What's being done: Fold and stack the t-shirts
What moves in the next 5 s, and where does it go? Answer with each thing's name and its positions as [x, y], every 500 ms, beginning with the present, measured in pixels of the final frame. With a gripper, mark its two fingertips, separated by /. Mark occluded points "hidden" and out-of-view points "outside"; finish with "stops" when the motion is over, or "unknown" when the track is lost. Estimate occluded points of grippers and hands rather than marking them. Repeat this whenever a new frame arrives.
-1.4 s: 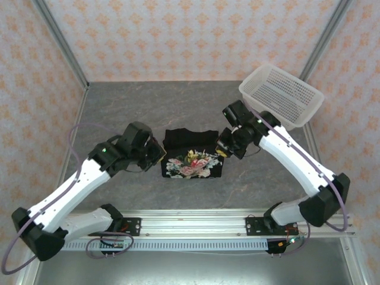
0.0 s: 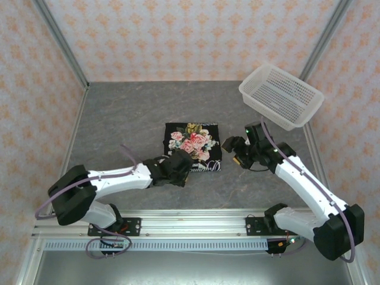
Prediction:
black floral t-shirt: [192, 147] [192, 147] [179, 135] [143, 113] [119, 98] stops
robot's left gripper: [186, 176]/[190, 165] [195, 173]/[198, 164] [191, 156]/[191, 156] [142, 131]/[142, 131] [124, 113]/[124, 113] [118, 121]/[121, 113] [112, 117]/[126, 99] [91, 152]/[114, 141] [105, 144]/[125, 138] [111, 138]/[131, 134] [111, 135]/[132, 132]
robot's right gripper: [224, 147]/[234, 157] [225, 146]/[234, 155] [227, 148]/[236, 157] [223, 142]/[233, 151] [220, 134]/[229, 143] [216, 123]/[227, 133] [231, 99]/[245, 113] [268, 138]/[290, 147] [270, 142]/[290, 150] [264, 131]/[283, 139] [258, 128]/[277, 133]

